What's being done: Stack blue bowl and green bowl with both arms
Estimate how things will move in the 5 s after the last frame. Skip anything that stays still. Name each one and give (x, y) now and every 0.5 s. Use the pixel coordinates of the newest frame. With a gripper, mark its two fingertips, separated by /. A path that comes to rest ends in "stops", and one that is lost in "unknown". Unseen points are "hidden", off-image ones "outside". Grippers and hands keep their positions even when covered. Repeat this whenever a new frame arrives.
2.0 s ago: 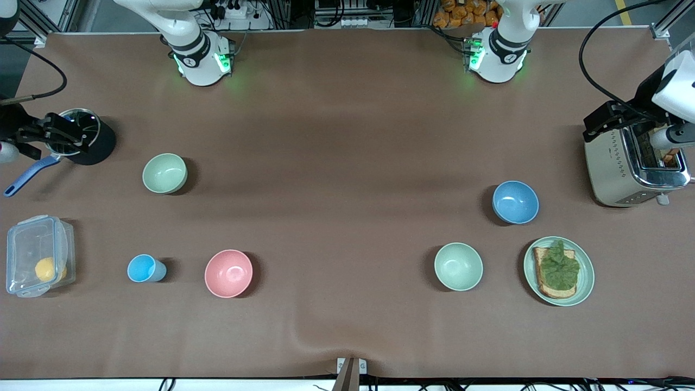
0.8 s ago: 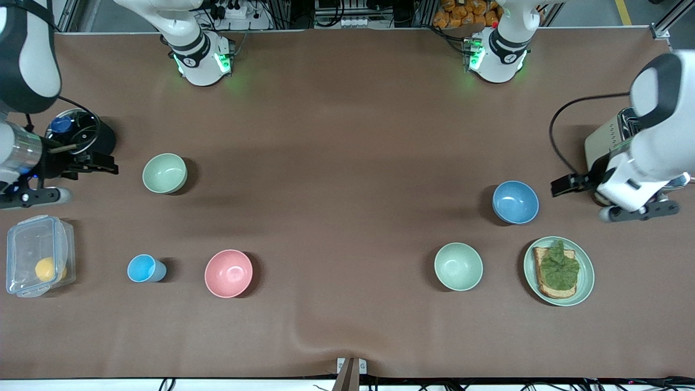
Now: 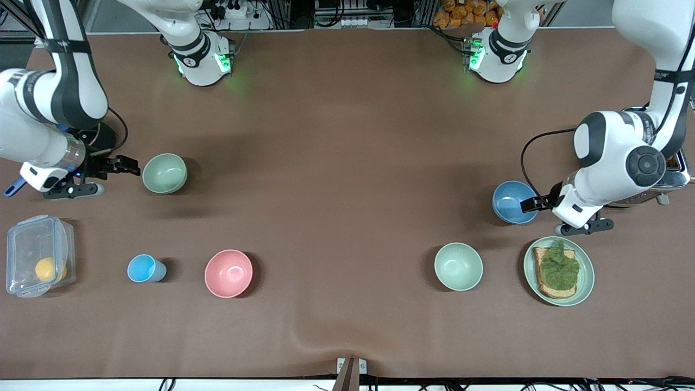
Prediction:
green bowl: (164, 174) (164, 174) (164, 174) (165, 175) (173, 175) (186, 172) (227, 167) (287, 162) (323, 161) (341, 160) (348, 160)
blue bowl: (515, 202) (515, 202) (515, 202) (513, 203) (513, 209) (517, 221) (520, 221) (523, 220) (523, 220) (511, 220) (497, 222)
robot's left gripper: (525, 210)/(555, 206) (526, 212)/(554, 207) (523, 210)/(546, 206) (523, 209)/(539, 207) (531, 213)/(532, 213) (536, 221)/(537, 221) (539, 221)/(540, 221) (543, 219)/(545, 219) (546, 220)/(548, 220) (530, 221)/(532, 221) (521, 223)/(523, 223)
robot's right gripper: (107, 177)/(137, 173) (118, 179)/(143, 177) (134, 181)/(155, 179) (146, 179)/(149, 179) (149, 176)/(150, 176) (168, 168)/(169, 168) (209, 159)/(210, 159) (273, 150)/(274, 151) (313, 148)/(314, 149) (331, 147)/(331, 148) (336, 148)/(337, 149)

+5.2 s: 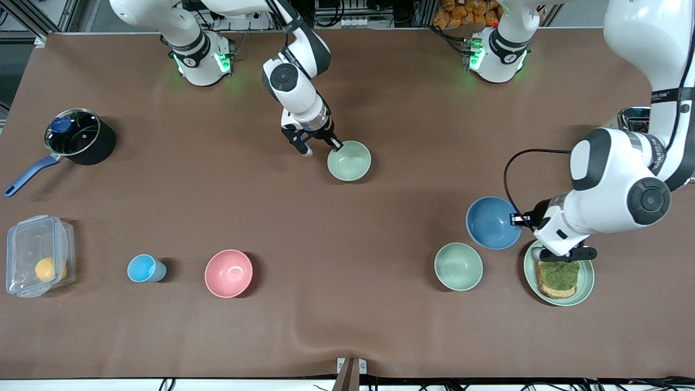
blue bowl: (493, 223) (482, 222) (463, 217) (444, 212) (426, 205) (410, 194) (392, 186) (374, 178) (359, 170) (353, 165) (349, 162)
robot's left gripper: (515, 223)/(517, 223) (505, 221)/(506, 221) (489, 217)/(491, 217) (471, 212)/(473, 211) (448, 202)/(450, 201) (428, 188)/(430, 188) (416, 178)/(417, 177) (393, 168)/(394, 168) (377, 164)/(379, 163) (370, 156)/(372, 156) (367, 157)/(369, 156)
robot's right gripper: (337, 149)/(338, 149) (334, 145)/(342, 154) (328, 140)/(343, 158) (316, 143)/(324, 167) (307, 155)/(308, 181) (321, 155)/(320, 180) (324, 154)/(323, 180) stops

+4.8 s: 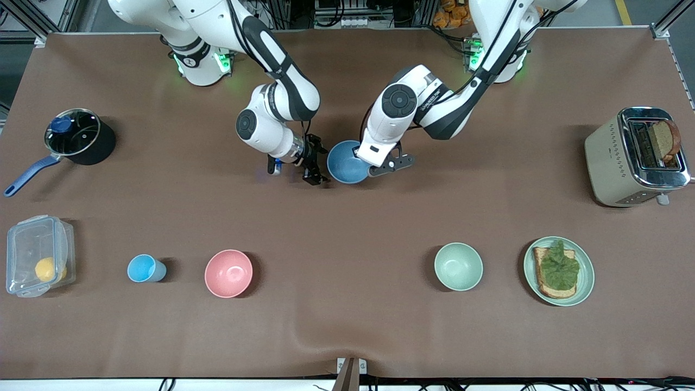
robot's left gripper: (369, 157)/(370, 156) (366, 157)/(367, 156) (360, 159)/(371, 155) (364, 158)/(392, 148) (423, 168)/(455, 152) (484, 178)/(522, 163) (550, 170)/(592, 161) (577, 147)/(622, 141) (575, 135)/(619, 129) (579, 130)/(624, 124) (578, 130)/(623, 124)
robot's right gripper: (326, 153)/(325, 179) (326, 153)/(325, 179) (325, 153)/(325, 179) (315, 154)/(317, 179) (281, 147)/(287, 173) (217, 141)/(231, 167) (183, 144)/(202, 169) (118, 153)/(142, 174) (76, 162)/(108, 172) (56, 158)/(92, 161) (66, 158)/(105, 157)

